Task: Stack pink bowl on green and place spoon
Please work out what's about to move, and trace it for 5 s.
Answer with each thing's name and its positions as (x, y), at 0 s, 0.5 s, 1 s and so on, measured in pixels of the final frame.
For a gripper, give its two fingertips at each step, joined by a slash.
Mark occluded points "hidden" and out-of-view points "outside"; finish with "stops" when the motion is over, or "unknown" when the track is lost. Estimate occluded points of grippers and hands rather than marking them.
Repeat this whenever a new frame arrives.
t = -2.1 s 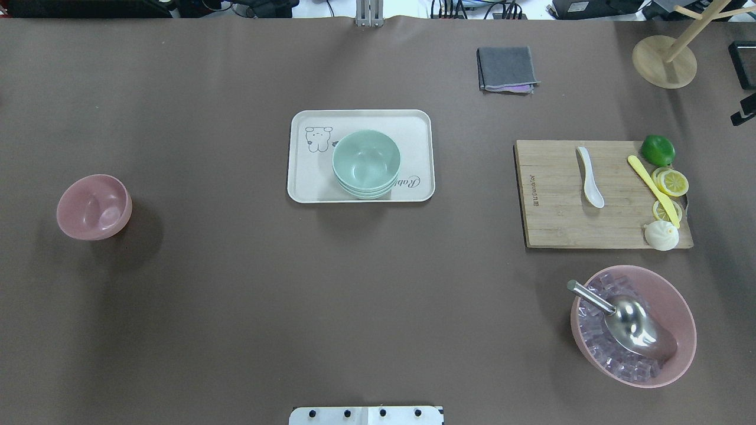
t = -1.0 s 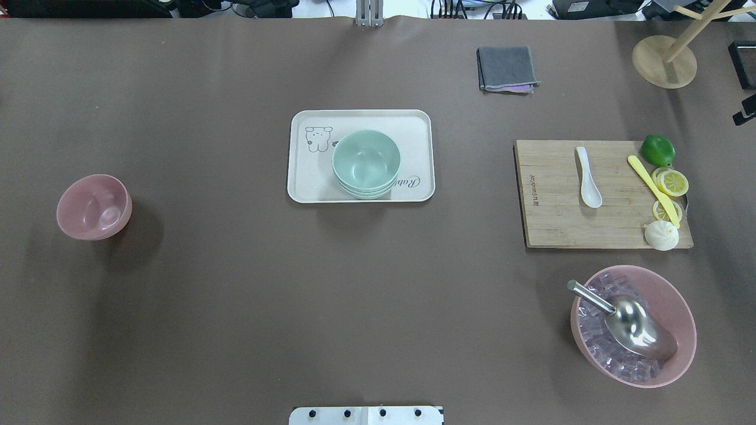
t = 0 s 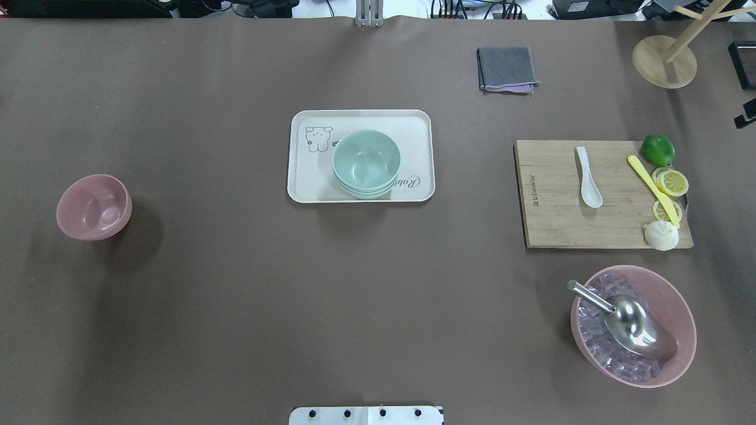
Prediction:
small pink bowl: (94, 208) (94, 208) (94, 208) (94, 208) (94, 208) (94, 208) (94, 208) (126, 204) (238, 170) (321, 151) (368, 152)
robot's left gripper: outside outside outside outside (20, 159)/(62, 156) (41, 193)/(81, 191) (58, 212)/(85, 211) (88, 209)/(89, 209) (204, 181)/(205, 181) (285, 162)/(287, 162) (334, 163)/(335, 163)
robot's right gripper: (739, 124)/outside (735, 125)/outside (728, 128)/outside (717, 128)/outside (703, 126)/(743, 122) (673, 135)/(713, 132) (652, 142)/(692, 141) (639, 150)/(679, 149) (607, 161)/(646, 161) (581, 165)/(619, 165) (571, 166)/(608, 166)

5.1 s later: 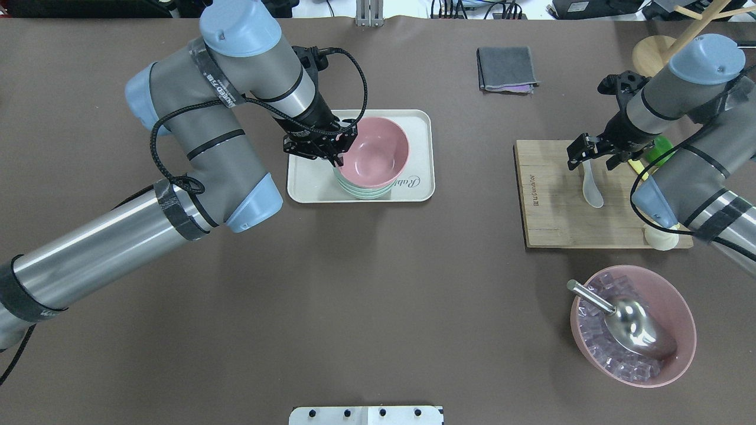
white ceramic spoon: (589, 179) (589, 179) (589, 179) (538, 161) (449, 144) (386, 147) (375, 152) (380, 154) stops
robot's left gripper: (336, 162)/(338, 162) (338, 153)/(340, 153) (329, 148)/(336, 147) (298, 146)/(336, 139) (179, 145)/(222, 139) (128, 159)/(170, 158) (123, 162)/(165, 160) (81, 171)/(124, 174) outside/(7, 201) outside outside
robot's right gripper: (571, 166)/(607, 166) (571, 168)/(603, 169) (573, 171)/(596, 171) (549, 158)/(556, 158) (446, 132)/(453, 135) (376, 125)/(384, 130) (382, 116)/(414, 135) (521, 128)/(560, 140) (674, 142)/(713, 135) (717, 145)/(754, 135) (721, 143)/outside

